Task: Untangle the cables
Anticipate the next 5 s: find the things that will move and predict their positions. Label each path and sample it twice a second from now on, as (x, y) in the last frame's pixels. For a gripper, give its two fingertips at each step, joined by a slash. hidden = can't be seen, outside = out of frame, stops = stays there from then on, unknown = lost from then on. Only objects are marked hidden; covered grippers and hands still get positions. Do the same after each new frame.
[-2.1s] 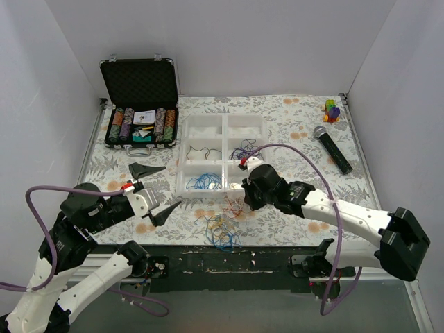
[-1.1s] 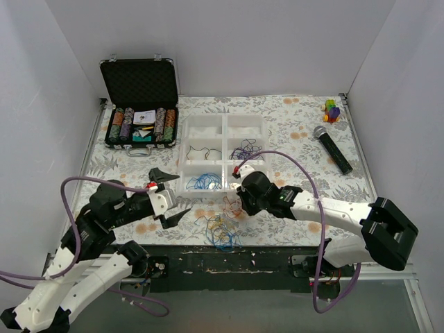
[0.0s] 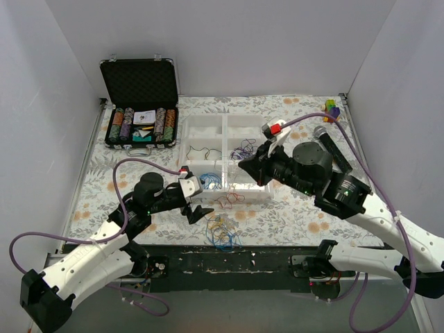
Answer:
white cable: (230, 173) (228, 149) (225, 149) (223, 151) (223, 151) (220, 154) (222, 150) (244, 123) (266, 95) (314, 80) (297, 88)
red cable: (230, 200) (230, 187) (227, 189) (225, 192) (226, 196) (225, 199) (222, 200) (209, 198) (197, 196) (201, 209) (201, 202)
robot's left gripper: (205, 183)/(214, 209) (206, 182)/(214, 210) (206, 181)/(215, 207) (211, 192)/(213, 200) (213, 196)/(214, 198) (211, 192)/(213, 209) (213, 199)/(213, 200) (199, 207)/(199, 208) (183, 207)/(184, 208) (175, 213)/(175, 214) (187, 168)/(188, 169)
robot's right gripper: (239, 163)/(239, 163) (236, 139)/(236, 139) (229, 137)/(229, 137) (230, 140)/(230, 140) (232, 141)/(232, 141) (229, 145)/(229, 145) (229, 146)/(229, 146) (266, 93)/(266, 93) (281, 72)/(281, 72) (348, 48)/(348, 48) (289, 64)/(289, 64)

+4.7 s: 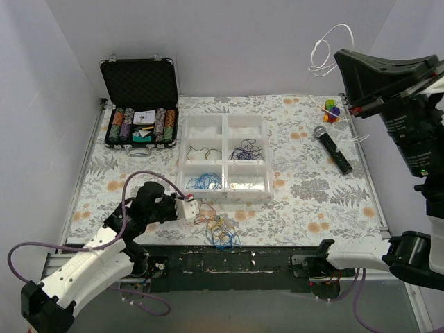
white cable: (332, 76) (273, 95) (233, 104) (263, 76) (258, 95) (254, 113) (250, 129) (247, 148) (244, 166) (241, 179) (240, 182)
red cable: (203, 216) (200, 193) (196, 179) (189, 195) (185, 189) (181, 183) (178, 178) stops
robot's left gripper: (178, 204)/(179, 205) (187, 149)/(188, 151) (180, 154)/(181, 155) (174, 174)/(175, 175) (168, 158)/(169, 159) (164, 154)/(165, 155) stops
robot's right gripper: (334, 50)/(334, 50) (258, 80)/(258, 80) (250, 83)/(250, 83) (283, 57)/(283, 57) (263, 85)/(263, 85) (256, 98)/(256, 98) (260, 104)/(260, 104) (256, 117)/(256, 117) (252, 150)/(252, 150) (244, 174)/(244, 174) (247, 177)/(247, 177)

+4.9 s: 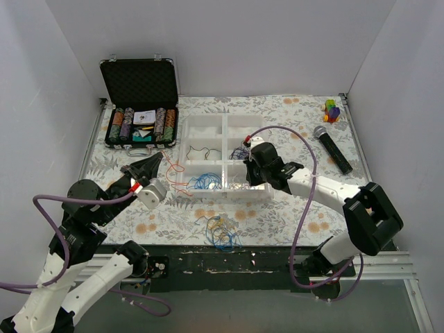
red cable: (177, 176) (184, 162) (196, 139) (205, 131) (210, 127) (207, 124) (208, 124) (211, 129) stops
robot's left gripper: (162, 152)/(163, 154) (166, 140)/(167, 141) (186, 110)/(187, 110) (195, 88)/(196, 88) (199, 74)/(200, 75) (199, 79)/(200, 80) (197, 98)/(202, 100) (202, 108)/(215, 118) (189, 106)/(206, 126) (177, 156)/(189, 181) (183, 184)/(189, 204)
robot's right gripper: (247, 178)/(247, 178) (241, 172)/(250, 169) (234, 176)/(245, 172) (238, 184)/(249, 181) (243, 187)/(253, 184) (244, 186)/(255, 183) (249, 188)/(259, 185) (249, 187)/(260, 185) (243, 196)/(252, 192) (218, 228)/(226, 221) (219, 224)/(225, 219)

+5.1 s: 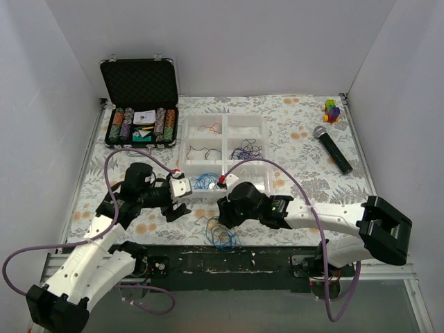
yellow cable: (219, 226) (219, 226) (219, 226) (219, 228) (220, 223) (231, 170) (258, 147) (284, 125) (337, 114) (356, 108) (304, 114)
blue cable: (218, 232) (218, 232) (218, 232) (218, 232) (216, 234) (209, 214) (209, 208) (208, 203) (190, 218) (180, 220) (202, 180)
blue cable: (225, 239) (225, 239) (225, 239) (225, 239) (224, 238) (217, 200) (226, 189) (235, 180) (318, 169) (361, 161) (258, 164)
robot's left gripper: (186, 190)/(191, 210) (205, 204)/(206, 223) (206, 212)/(208, 228) (209, 214)/(210, 223) (207, 220)/(207, 221) (195, 217)/(196, 218) (183, 216)/(183, 217) (173, 215)/(174, 216) (164, 217)/(164, 218) (173, 198)/(174, 199) (189, 156)/(189, 157)
robot's right gripper: (219, 220)/(225, 215) (225, 222)/(231, 218) (226, 223)/(230, 221) (225, 224)/(225, 224) (228, 210)/(228, 210) (251, 159)/(251, 159) (287, 120)/(287, 120) (307, 109)/(307, 109) (379, 92)/(379, 92) (376, 94)/(376, 94) (333, 96)/(333, 96)

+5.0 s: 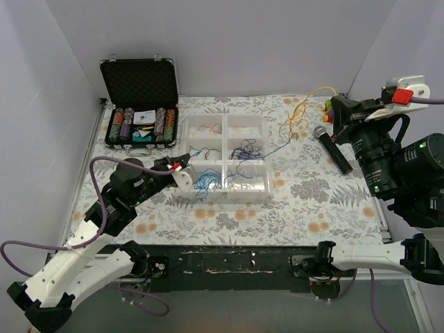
yellow cable: (300, 114) (322, 115) (321, 118) (319, 122) (312, 128) (314, 128) (314, 132) (314, 130) (319, 128) (316, 130) (307, 135)
blue cable: (204, 178) (207, 161) (206, 169) (205, 171) (205, 160) (206, 151) (214, 125) (212, 142) (213, 151) (212, 167) (210, 179)
blue cable: (251, 164) (337, 172) (311, 170) (308, 173) (290, 182) (302, 174) (298, 190) (293, 176) (314, 179) (307, 177) (297, 182)
robot's left gripper: (190, 155)/(190, 156) (197, 141)/(198, 142) (199, 152)/(199, 153) (200, 147)/(200, 148) (200, 128)/(201, 129) (202, 120)/(202, 121) (202, 105)/(203, 107) (204, 117)/(205, 118) (204, 129)/(204, 130) (199, 153)/(199, 154) (199, 175)/(200, 178)
robot's right gripper: (333, 96)/(333, 96) (341, 101)/(341, 101) (345, 103)/(345, 103) (345, 108)/(345, 108) (341, 111)/(341, 111) (340, 112)/(340, 112) (340, 114)/(340, 114) (341, 114)/(341, 114) (343, 114)/(343, 114) (340, 116)/(340, 116) (333, 120)/(333, 120)

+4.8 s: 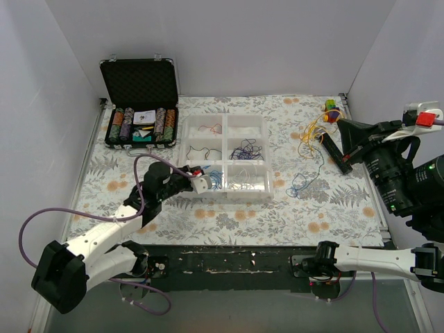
yellow cable: (314, 132) (294, 140) (253, 150) (214, 147) (211, 138) (247, 101) (232, 84) (228, 93) (233, 109) (236, 121) (237, 129)
blue cable: (305, 177) (281, 191) (252, 193) (216, 189) (212, 183) (190, 211) (169, 191) (163, 189) (164, 193) (167, 199) (201, 174)
robot's left gripper: (200, 167)/(200, 168) (199, 170)/(202, 184) (200, 158)/(208, 188) (223, 175)/(227, 202) (227, 187)/(227, 188) (206, 205)/(206, 206) (191, 188)/(192, 190) (184, 180)/(184, 182) (179, 182)/(179, 183) (178, 183)/(178, 184) (202, 160)/(202, 161)
robot's right gripper: (337, 118)/(337, 118) (318, 124)/(318, 124) (267, 137)/(267, 137) (226, 129)/(226, 129) (224, 122)/(224, 122) (271, 80)/(271, 80) (237, 71)/(237, 71) (234, 79)/(234, 79) (239, 93)/(239, 93) (244, 106)/(244, 106) (243, 122)/(255, 121)

